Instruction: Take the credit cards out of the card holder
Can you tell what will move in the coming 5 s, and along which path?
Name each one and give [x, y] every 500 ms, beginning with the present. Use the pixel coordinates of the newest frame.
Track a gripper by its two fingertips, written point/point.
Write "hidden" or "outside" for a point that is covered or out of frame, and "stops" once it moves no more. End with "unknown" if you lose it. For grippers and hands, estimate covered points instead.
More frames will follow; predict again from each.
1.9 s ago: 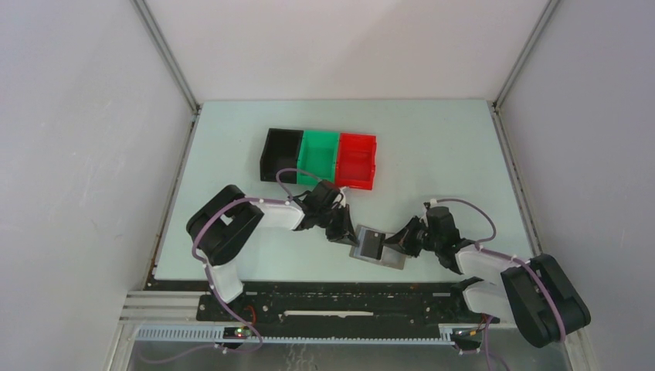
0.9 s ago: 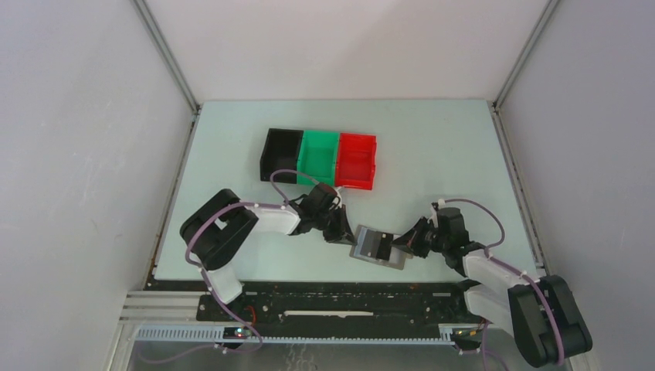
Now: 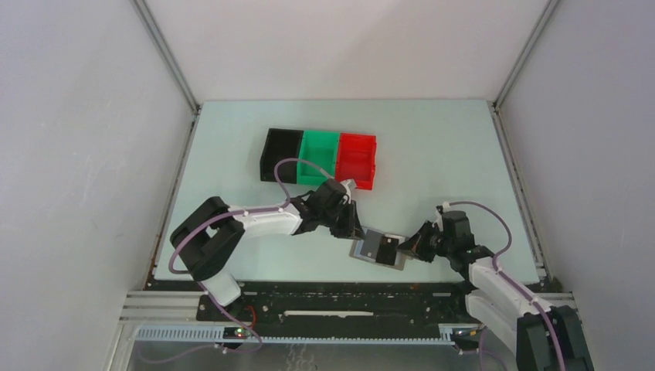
black credit card: [387, 250] [387, 249] [385, 247] [384, 246] [384, 246] [395, 237] [398, 221] [389, 210] [367, 201] [359, 194] [348, 188]
robot's left gripper: [362, 237]/[365, 237] [364, 237]/[370, 236] [374, 242]/[377, 241] [376, 246]/[377, 246] [378, 245]/[378, 245] [377, 244]/[379, 244] [366, 217]/[368, 217] [349, 190]/[353, 190] [352, 186]/[358, 184] stops
robot's right gripper: [397, 247]/[397, 247] [398, 246]/[398, 246] [396, 244]/[396, 244] [394, 243]/[394, 243] [391, 241]/[392, 241] [393, 242]/[393, 242] [402, 222]/[402, 222] [393, 208]/[393, 208] [371, 200]/[371, 200] [362, 191]/[362, 191] [359, 190]/[359, 190]

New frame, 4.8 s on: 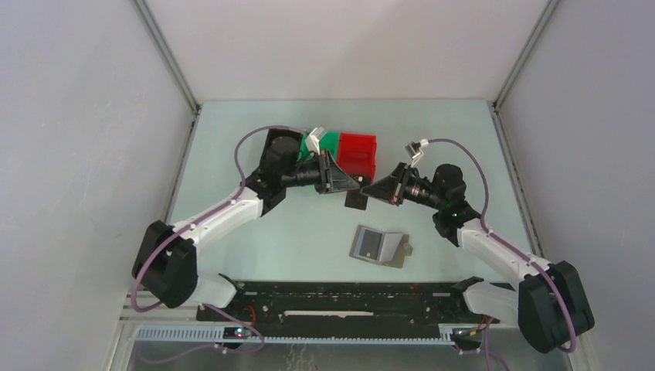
black credit card: [357, 193] [332, 181] [303, 165] [274, 143] [270, 140] [276, 147] [282, 153] [285, 155] hidden hidden [287, 156]
robot's left gripper: [358, 186]/[359, 186] [349, 184]/[349, 184] [290, 149]/[290, 149] [271, 131]/[271, 131] [270, 133]/[270, 133] [275, 141]/[275, 141] [284, 147]/[284, 147] [268, 132]/[276, 130] [308, 149]/[315, 149] [361, 210]/[367, 210] [366, 230]/[370, 230]
robot's right gripper: [361, 190]/[361, 190] [361, 188]/[369, 193] [397, 191]/[409, 198] [396, 198]/[409, 206] [396, 198]/[408, 206] [396, 198]/[408, 206] [397, 197]/[409, 205] [395, 197]/[407, 206] [380, 216]/[391, 221] [385, 237]/[387, 239] [390, 237]/[392, 239]

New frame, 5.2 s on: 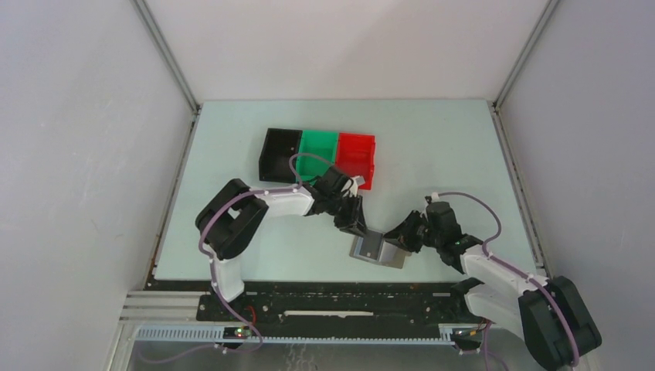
robot's left gripper: [365, 235]/[368, 235] [366, 238]/[368, 238] [368, 238]/[368, 238] [369, 238]/[369, 238] [369, 239]/[369, 239] [364, 238]/[364, 238] [358, 240]/[363, 240] [357, 240]/[363, 240] [366, 236]/[370, 236] [373, 242]/[377, 242] [382, 244]/[385, 244]

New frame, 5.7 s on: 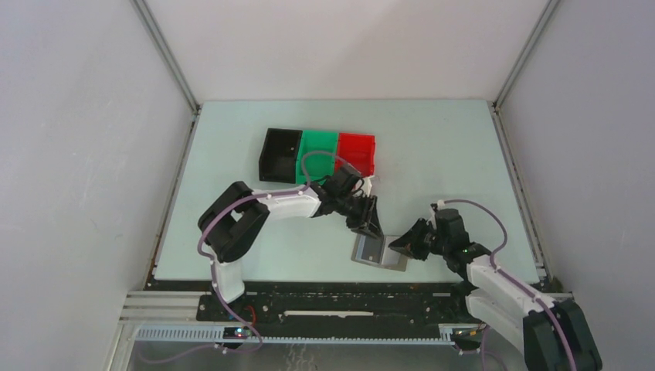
black credit card: [372, 248] [373, 248] [373, 247] [376, 248] [378, 250] [380, 251] [380, 251] [380, 251] [383, 251] [389, 252] [397, 253]
robot's left gripper: [378, 237]/[382, 236] [368, 237]/[373, 237] [361, 239]/[367, 239] [364, 244]/[370, 244] [369, 242]/[372, 242] [368, 239]/[372, 239] [371, 247]/[376, 247] [370, 248]/[375, 249] [375, 249]/[380, 250] [389, 246]/[393, 247] [399, 249]/[403, 249]
robot's right gripper: [390, 245]/[391, 246] [394, 249]/[394, 250] [394, 248]/[394, 249] [393, 248]/[394, 248] [396, 248]/[396, 249] [406, 252]/[407, 253] [404, 250]/[405, 251] [404, 250]/[405, 251] [403, 250]/[404, 250] [405, 250]/[406, 251] [411, 253]/[412, 254]

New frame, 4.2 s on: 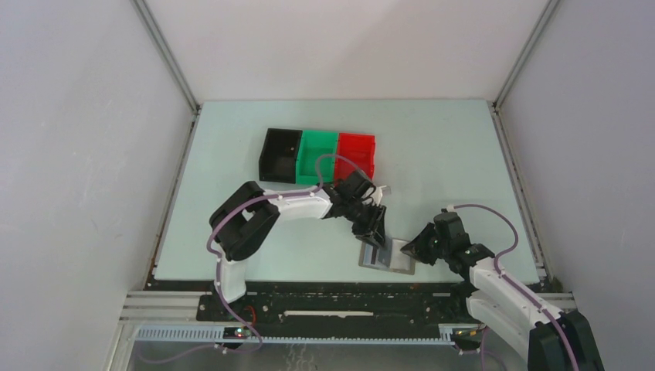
black credit card: [385, 251] [392, 252] [400, 253] [399, 255] [398, 255] [397, 254] [397, 254] [396, 254] [383, 251] [375, 249] [368, 246]
robot's left gripper: [382, 248]/[387, 248] [396, 247]/[400, 247] [399, 248]/[404, 249] [392, 243]/[397, 242] [392, 247]/[397, 247] [387, 253]/[392, 253] [387, 255]/[392, 254] [391, 254]/[391, 254] [379, 250]/[379, 250] [367, 250]/[367, 250] [362, 245]/[362, 245]

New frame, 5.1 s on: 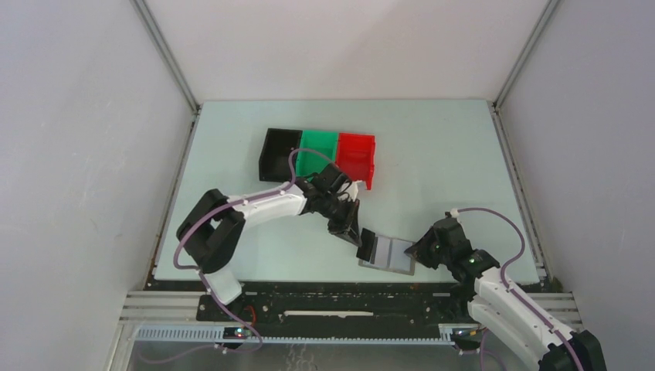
black credit card: [366, 245] hidden hidden hidden hidden [284, 161] [284, 164] hidden [283, 165] stops
robot's left gripper: [360, 243]/[360, 243] [305, 171]/[305, 171] [265, 132]/[265, 132] [273, 137]/[273, 137] [277, 142]/[277, 142] [279, 149]/[279, 149] [276, 159]/[276, 159] [276, 154]/[284, 155] [341, 197]/[349, 199] [376, 232]/[384, 234] [377, 232]/[384, 234]

